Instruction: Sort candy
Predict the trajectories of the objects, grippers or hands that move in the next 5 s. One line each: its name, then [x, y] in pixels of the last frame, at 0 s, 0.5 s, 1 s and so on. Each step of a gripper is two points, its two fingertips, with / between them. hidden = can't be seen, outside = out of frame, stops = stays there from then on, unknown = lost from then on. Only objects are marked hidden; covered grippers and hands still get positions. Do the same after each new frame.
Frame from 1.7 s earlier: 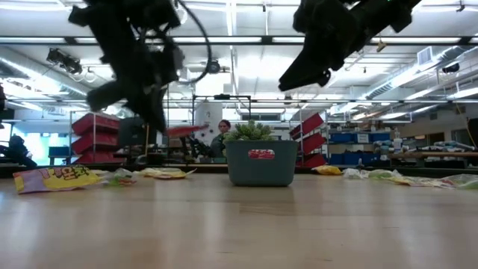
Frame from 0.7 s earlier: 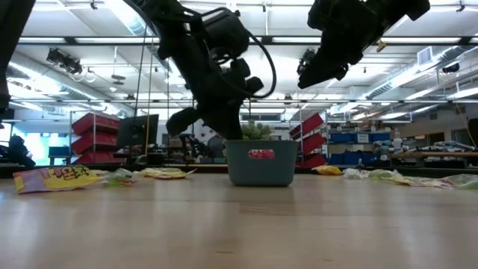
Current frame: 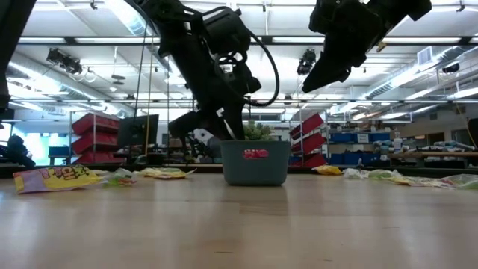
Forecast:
green plastic basket: hidden hidden hidden hidden hidden hidden [459, 167] [425, 166] [406, 164] [401, 164] [401, 164]
robot's left gripper: [243, 142]/[235, 148] [246, 108]/[243, 110] [230, 82]/[230, 82] [216, 56]/[216, 56] [216, 60]/[216, 60] [217, 64]/[217, 64] [211, 73]/[211, 73] [207, 82]/[207, 82] [206, 86]/[206, 86] [205, 89]/[205, 89] [204, 91]/[204, 91]
robot's right gripper: [305, 86]/[305, 90] [310, 86]/[308, 89] [436, 100]/[436, 100] outside outside outside [430, 158]/[430, 158] [359, 149]/[359, 149] [326, 120]/[326, 122] [349, 132]/[345, 135] [345, 147]/[342, 149]

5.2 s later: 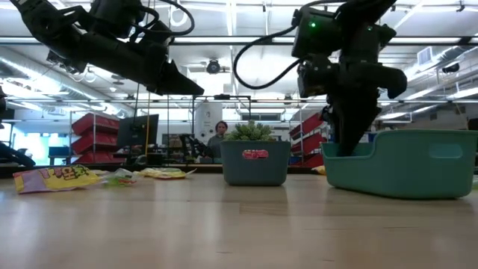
green plastic basket: [401, 164] [364, 164] [336, 163] [332, 163] stops
green candy in clear wrapper: hidden hidden [383, 174] [383, 174] [383, 174] [383, 174] [383, 174] [379, 167] [326, 123] [317, 136] hidden
robot's right gripper: [344, 156]/[340, 157] [322, 150]/[321, 150] [309, 148]/[309, 148] [304, 147]/[302, 146] [310, 111]/[308, 111] [365, 148]/[364, 147] [374, 173]/[374, 172] [368, 171]/[368, 171] [322, 121]/[322, 121] [308, 154]/[308, 154] [302, 155]/[303, 155]

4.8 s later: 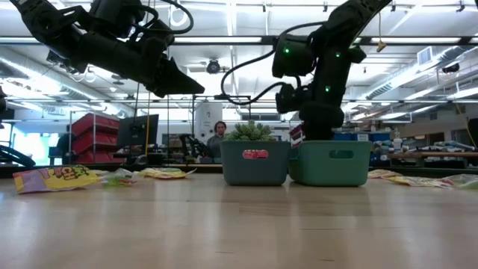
green candy in clear wrapper: hidden hidden hidden hidden hidden [341, 132] [337, 146] [334, 154] hidden hidden hidden
robot's right gripper: [308, 166]/[308, 166] [304, 124]/[305, 127] [345, 133]/[342, 132] [346, 167]/[341, 164] [349, 172]/[347, 171] [342, 129]/[342, 129] [322, 126]/[322, 126] [319, 163]/[319, 163] [314, 161]/[314, 161] [359, 102]/[353, 111] [471, 151]/[451, 153]

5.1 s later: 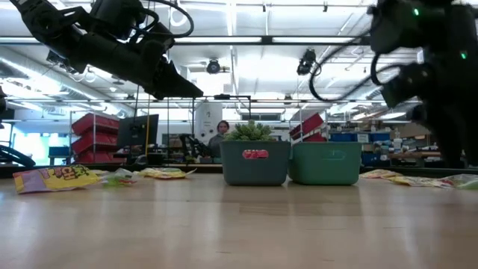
green candy in clear wrapper: [463, 182] [462, 181] [416, 172] [370, 163] [325, 154] hidden hidden hidden hidden hidden hidden
robot's right gripper: outside/[458, 165] [473, 187]/[464, 186] [386, 111]/[385, 111] [317, 123]/[317, 123] [315, 157]/[315, 157] [314, 163]/[313, 161] [334, 111]/[334, 111] [422, 112]/[422, 113] outside outside outside

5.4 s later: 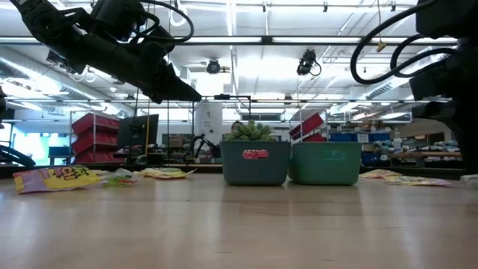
green candy in clear wrapper: [471, 181] [469, 182] [432, 160] [337, 127] [317, 136] [322, 152] hidden hidden hidden hidden hidden
robot's left gripper: [201, 99]/[201, 99] [201, 100]/[201, 100] [201, 100]/[201, 100] [201, 100]/[201, 100] [198, 106]/[198, 106] [192, 117]/[192, 117] [183, 121]/[183, 121] [168, 126]/[168, 126] [159, 152]/[160, 152] [167, 162]/[170, 164] [171, 173]/[174, 176]
robot's right gripper: outside outside/[473, 188] [453, 172]/[451, 171] [315, 100]/[315, 100] [313, 139]/[313, 139] [312, 158]/[313, 158] [300, 125]/[301, 128] [290, 115]/[290, 115] [286, 106]/[286, 107] stops

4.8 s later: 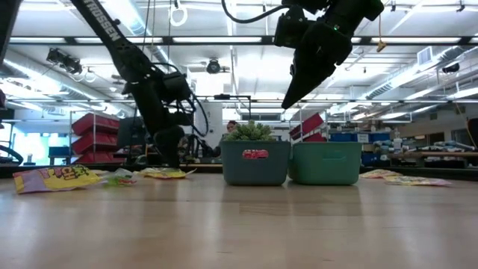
green candy in clear wrapper: [168, 171] [171, 166] [178, 154] [206, 118] [238, 90] [284, 100] [310, 123] [317, 137] [325, 152] stops
robot's left gripper: [173, 168]/[176, 170] [169, 171]/[171, 174] [181, 153]/[181, 153] [209, 116]/[209, 116] [245, 81]/[245, 81] [296, 93]/[296, 93] [315, 121]/[315, 121] [326, 132]/[326, 132] [326, 141]/[329, 140] [316, 103]/[316, 103] [314, 89]/[314, 89]
robot's right gripper: [285, 106]/[285, 106] [286, 106]/[285, 106] [293, 89]/[293, 90] [335, 83]/[335, 84] [347, 102]/[347, 102] [347, 98]/[347, 98] stops

